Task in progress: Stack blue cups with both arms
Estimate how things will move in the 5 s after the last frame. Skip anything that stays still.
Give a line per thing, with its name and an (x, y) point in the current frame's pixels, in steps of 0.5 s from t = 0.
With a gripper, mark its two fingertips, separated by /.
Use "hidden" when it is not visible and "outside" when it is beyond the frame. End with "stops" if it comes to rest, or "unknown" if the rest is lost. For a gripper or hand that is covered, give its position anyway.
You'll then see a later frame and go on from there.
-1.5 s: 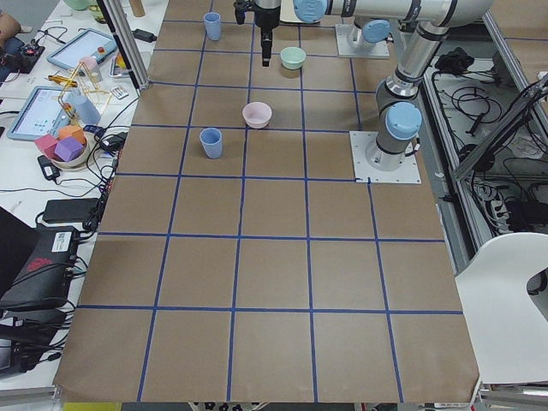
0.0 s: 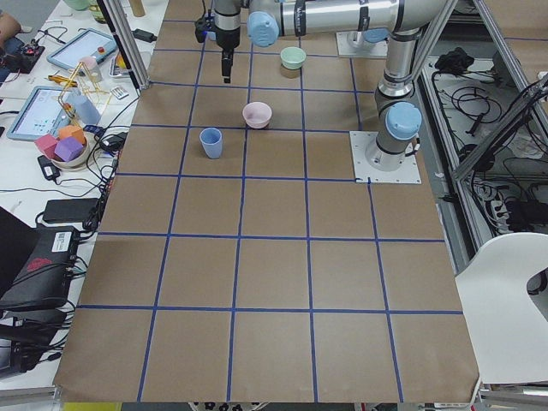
blue cup: (211, 143) (211, 143) (211, 143) (212, 140) (212, 125) (212, 110) (223, 83) (228, 73) (227, 75) stops
robot's left gripper: (226, 85)/(229, 69) (201, 118)/(205, 101) (214, 138)/(217, 122) (218, 137)/(220, 128) (216, 128)/(216, 128) (217, 101)/(217, 100) (226, 68)/(226, 67) (235, 64)/(235, 64) (233, 68)/(233, 67) (229, 69)/(234, 61) (235, 52)/(242, 39)

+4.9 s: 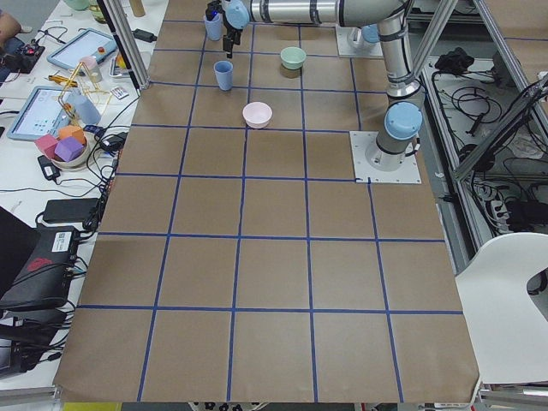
robot's left gripper: (230, 59)/(238, 47) (247, 38)/(253, 24) (270, 53)/(273, 38) (266, 58)/(268, 42) stops
robot's right gripper: outside outside outside outside outside (206, 1)/outside (211, 11)/(212, 1) (213, 17)/(215, 7) (215, 19)/(215, 16) (214, 15)/(214, 15) (217, 11)/(217, 11)

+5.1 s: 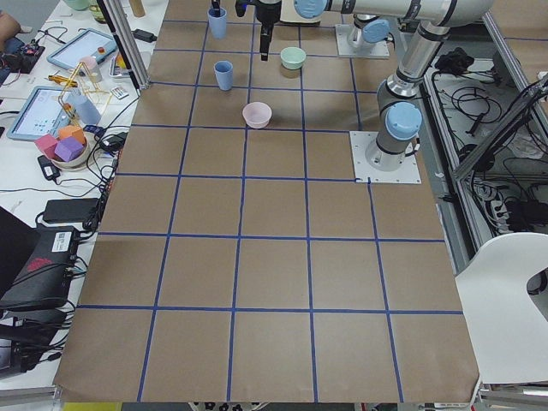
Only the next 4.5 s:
blue cup: (218, 22) (220, 35) (222, 48) (223, 54) (222, 53) (222, 57) (223, 65) stops
robot's right gripper: (219, 15)/(219, 14) (227, 34)/(228, 33) (230, 46)/(230, 45) (226, 46)/(226, 46) (225, 47)/(226, 47) (225, 47)/(226, 47) (223, 48)/(225, 42) (224, 19)/(225, 7) outside outside

